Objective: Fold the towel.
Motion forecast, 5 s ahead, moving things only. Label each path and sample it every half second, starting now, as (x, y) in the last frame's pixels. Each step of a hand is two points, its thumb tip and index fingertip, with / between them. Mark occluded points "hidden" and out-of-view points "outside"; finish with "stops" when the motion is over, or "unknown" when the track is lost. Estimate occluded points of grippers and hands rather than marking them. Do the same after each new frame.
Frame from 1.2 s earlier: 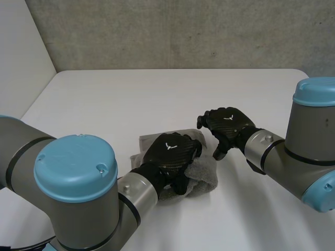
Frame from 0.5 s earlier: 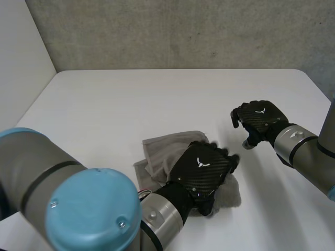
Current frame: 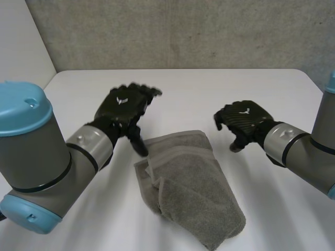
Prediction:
gray towel: (189, 185) (189, 185) (188, 181) (206, 175) (208, 178) (208, 178) (205, 170) (160, 93) (155, 103) (151, 118) (143, 128)
left robot hand: (143, 153)/(159, 94) (131, 186)/(152, 139) (131, 184)/(152, 136) (151, 186)/(174, 140) (168, 182)/(190, 143) (175, 177)/(199, 140) (167, 158)/(188, 127) (89, 40)/(97, 27) (97, 117)/(105, 102) (99, 142)/(108, 125) (93, 139)/(103, 121)
right robot hand: (234, 149)/(219, 127) (199, 201)/(153, 172) (196, 166)/(180, 147) (263, 145)/(252, 125) (264, 152)/(252, 131) (264, 152)/(252, 132) (261, 136)/(250, 117) (290, 38)/(286, 23) (261, 109)/(248, 80) (211, 138)/(187, 103) (160, 145)/(126, 108)

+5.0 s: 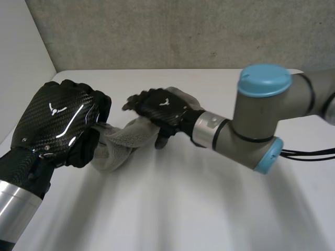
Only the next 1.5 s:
gray towel: (143, 128) (137, 129) (150, 158) (149, 162)
left robot hand: (93, 139)/(103, 121) (87, 124)/(96, 109) (86, 122)/(93, 110) (80, 121)/(87, 109)
right robot hand: (160, 145)/(126, 108) (179, 121)/(163, 101) (160, 220)/(142, 193) (189, 165)/(161, 129)

